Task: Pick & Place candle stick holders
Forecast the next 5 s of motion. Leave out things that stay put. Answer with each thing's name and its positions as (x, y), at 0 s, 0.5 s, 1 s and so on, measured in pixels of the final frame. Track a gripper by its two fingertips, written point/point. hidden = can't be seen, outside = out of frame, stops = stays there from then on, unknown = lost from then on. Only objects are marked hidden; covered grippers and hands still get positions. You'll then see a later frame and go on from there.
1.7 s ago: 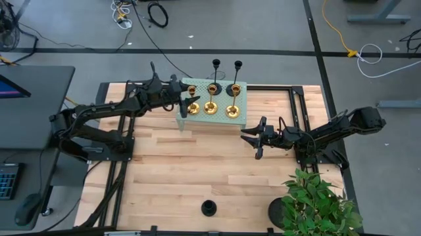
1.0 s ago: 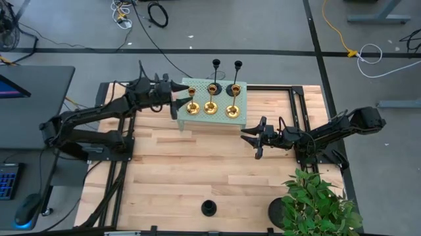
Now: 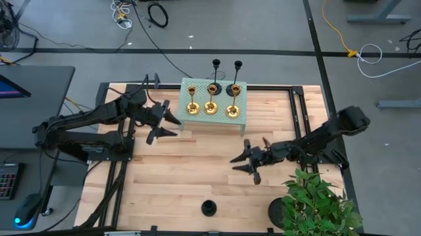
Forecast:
black candlestick holder: (209, 208) (209, 208) (209, 208) (209, 208) (209, 207) (209, 206) (203, 193) (207, 166) (211, 133) (203, 119) (195, 117)
robot's left gripper: (182, 125)/(178, 134) (180, 142)/(174, 151) (179, 146)/(172, 155) (179, 145)/(173, 154) (179, 145)/(173, 154) (179, 145)/(173, 154) (179, 145)/(173, 154) (181, 141)/(176, 151) (186, 129)/(182, 140) (188, 119)/(187, 130) (192, 113)/(193, 124)
robot's right gripper: (232, 168)/(230, 163) (219, 194)/(216, 188) (213, 206)/(211, 200) (210, 209)/(208, 203) (207, 211)/(206, 206) (205, 204)/(205, 204) (200, 192)/(200, 192) (204, 165)/(204, 165) (214, 123)/(214, 123) (205, 113)/(205, 113) (192, 114)/(192, 114)

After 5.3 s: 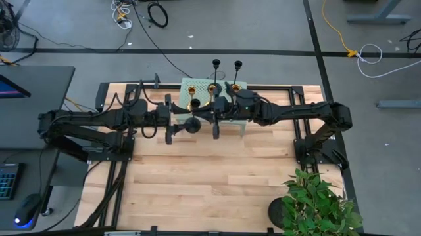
black candlestick holder: (193, 117) (191, 118) (191, 118) (191, 119) (191, 119) (185, 110) (177, 99) (172, 88) (178, 81) (185, 79) (190, 78)
robot's left gripper: (192, 113)/(193, 124) (197, 114)/(198, 125) (198, 116)/(198, 121) (198, 118)/(198, 119) (198, 118)/(198, 118) (191, 114)/(191, 114) (179, 97)/(179, 97) (177, 86)/(177, 86) (184, 80)/(184, 80) (190, 76)/(190, 76) (195, 76)/(195, 76)
robot's right gripper: (192, 113)/(192, 113) (190, 114)/(190, 114) (190, 115)/(190, 115) (190, 115)/(190, 115) (190, 117)/(190, 113) (192, 117)/(193, 108) (204, 121)/(204, 111) (221, 138)/(220, 128) (229, 148)/(227, 138) stops

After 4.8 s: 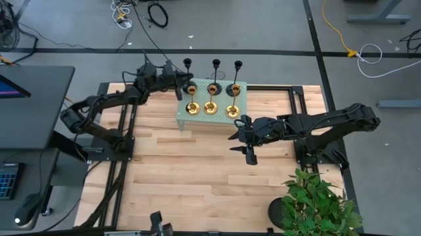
robot's left gripper: (193, 76)/(193, 76) (197, 76)/(197, 76) (197, 76)/(197, 76) (197, 75)/(197, 76) (196, 73)/(198, 79) (187, 73)/(189, 80) (175, 84)/(177, 91) (176, 112)/(175, 119) (180, 123)/(181, 131) (178, 132)/(179, 140) (176, 130)/(177, 138)
robot's right gripper: (230, 149)/(229, 140) (229, 146)/(229, 136) (229, 145)/(229, 136) (229, 145)/(228, 136) (227, 140)/(228, 131) (228, 134)/(229, 125) (238, 125)/(240, 117) (251, 124)/(253, 117) (251, 129)/(253, 122) (252, 134)/(253, 126) (254, 136)/(255, 129)

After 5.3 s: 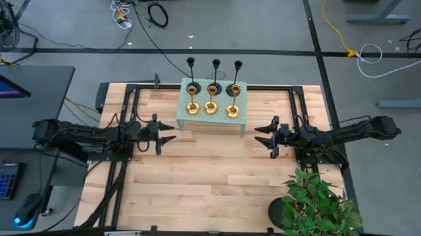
robot's left gripper: (175, 129)/(177, 136) (175, 129)/(177, 136) (170, 122)/(171, 130) (159, 116)/(160, 124) (153, 114)/(154, 122) (153, 114)/(154, 122) (153, 114)/(154, 122) (155, 113)/(156, 121) (165, 123)/(166, 131) stops
robot's right gripper: (254, 137)/(254, 129) (254, 137)/(254, 129) (269, 128)/(268, 120) (293, 119)/(291, 111) (295, 119)/(292, 111) (278, 130)/(276, 122) (265, 146)/(264, 138) stops

